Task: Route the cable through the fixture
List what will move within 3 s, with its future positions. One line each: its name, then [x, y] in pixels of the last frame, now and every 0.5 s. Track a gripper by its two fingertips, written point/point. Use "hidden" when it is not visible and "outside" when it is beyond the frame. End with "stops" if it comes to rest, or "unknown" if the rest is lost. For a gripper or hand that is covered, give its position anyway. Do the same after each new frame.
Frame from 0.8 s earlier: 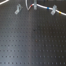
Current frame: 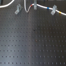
robot gripper: outside outside outside outside [17, 1]/[18, 1] [16, 2]/[17, 2] [15, 3]/[16, 2]

